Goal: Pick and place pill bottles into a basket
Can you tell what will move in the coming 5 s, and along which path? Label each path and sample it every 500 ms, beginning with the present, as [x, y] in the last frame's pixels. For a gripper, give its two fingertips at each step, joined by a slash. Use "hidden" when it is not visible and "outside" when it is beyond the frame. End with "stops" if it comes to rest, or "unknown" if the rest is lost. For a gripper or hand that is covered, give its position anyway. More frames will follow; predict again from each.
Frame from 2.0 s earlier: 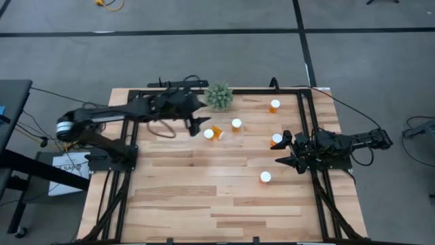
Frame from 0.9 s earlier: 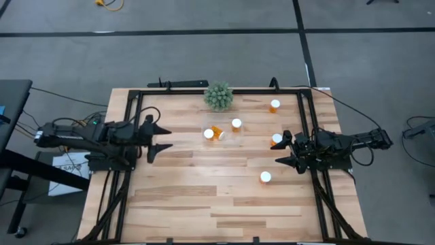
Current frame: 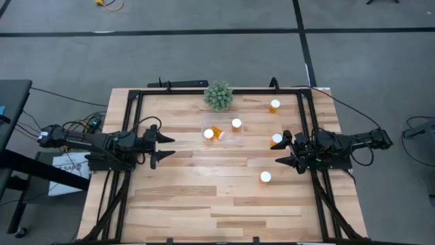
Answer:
robot's left gripper: [175, 140]/[176, 151] [169, 134]/[171, 144] [168, 133]/[169, 144] [168, 135]/[168, 146] [170, 148]/[167, 160] stops
robot's right gripper: [275, 160]/[271, 149] [275, 160]/[271, 149] [275, 160]/[271, 149] [275, 160]/[271, 149] [275, 160]/[271, 149] [275, 160]/[271, 149] [275, 160]/[271, 149] [277, 157]/[271, 148] [276, 149]/[271, 144] [272, 142]/[273, 131] [269, 118]/[278, 109]

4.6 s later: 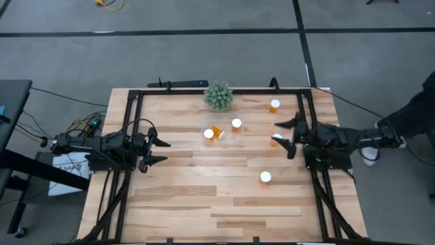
orange pill bottle with white cap: [275, 106] [275, 106] [275, 106] [275, 106] [275, 106] [275, 106] [275, 106] [275, 105] [273, 104] [271, 103] [265, 103]
robot's right gripper: [271, 137]/[274, 124] [269, 117]/[278, 108] [269, 115]/[278, 111] [270, 112]/[279, 109] [272, 114]/[281, 111] [270, 107]/[280, 104] [270, 106]/[280, 103] [270, 107]/[279, 104] [267, 105]/[276, 102] [267, 106]/[273, 104] [262, 100]/[268, 98]

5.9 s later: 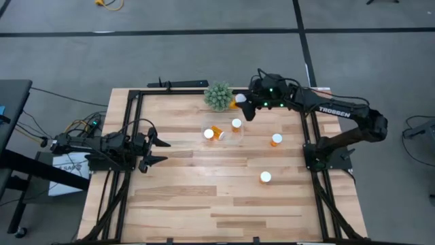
orange pill bottle with white cap: [238, 101] [230, 113] [226, 120] stops
robot's right gripper: [236, 104]/[240, 98] [227, 118]/[230, 112] [224, 124]/[227, 118] [224, 121]/[227, 116] [223, 119]/[228, 112] [214, 118]/[218, 109] [236, 128]/[238, 116] [262, 129]/[263, 117] [275, 138]/[278, 127] [276, 135]/[280, 125] [276, 134]/[281, 125]

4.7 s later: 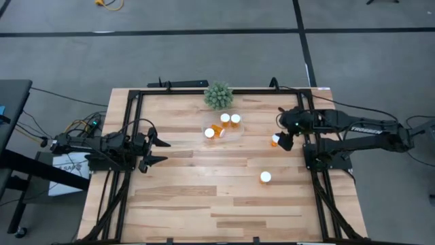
orange pill bottle with white cap: [276, 140] [276, 140] [276, 140] [276, 140] [276, 140] [276, 140] [275, 140] [274, 140] [273, 139] [273, 138] [258, 131]
robot's right gripper: [276, 134]/[281, 125] [276, 135]/[280, 126] [270, 127]/[274, 119] [275, 133]/[280, 127] [276, 140]/[282, 135] [277, 141]/[284, 138] [274, 144]/[281, 139] [272, 144]/[279, 139] [269, 142]/[277, 136] [268, 140]/[273, 136] [256, 132]/[260, 128]

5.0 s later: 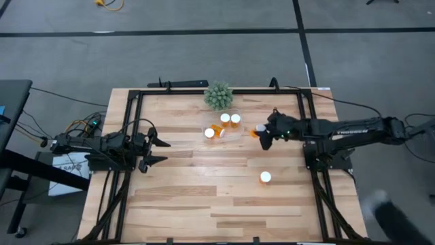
orange pill bottle with white cap: [258, 131] [244, 125] [237, 127] [237, 130] stops
robot's right gripper: [256, 132]/[260, 128] [240, 127]/[244, 121] [235, 132]/[238, 125] [234, 133]/[238, 126] [232, 133]/[237, 126] [230, 135]/[233, 124] [253, 157]/[252, 144] [271, 173]/[268, 161] [272, 181]/[269, 169] [268, 184]/[265, 172] [265, 186]/[262, 175]

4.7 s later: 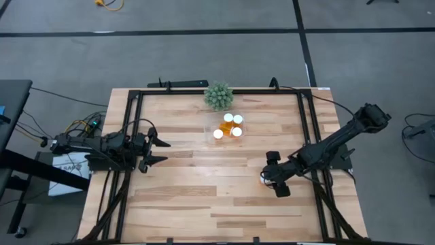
orange pill bottle with white cap: [264, 179] [260, 177] [251, 168] [223, 130] [212, 117] [212, 125] [212, 126] stops
robot's right gripper: [267, 185]/[264, 173] [263, 186]/[261, 177] [250, 177]/[248, 168] [220, 130]/[221, 121] [209, 121]/[211, 113] [210, 128]/[213, 121] [209, 128]/[212, 121] [207, 127]/[210, 119] [206, 129]/[208, 121] [227, 140]/[226, 130] [249, 149]/[247, 138]

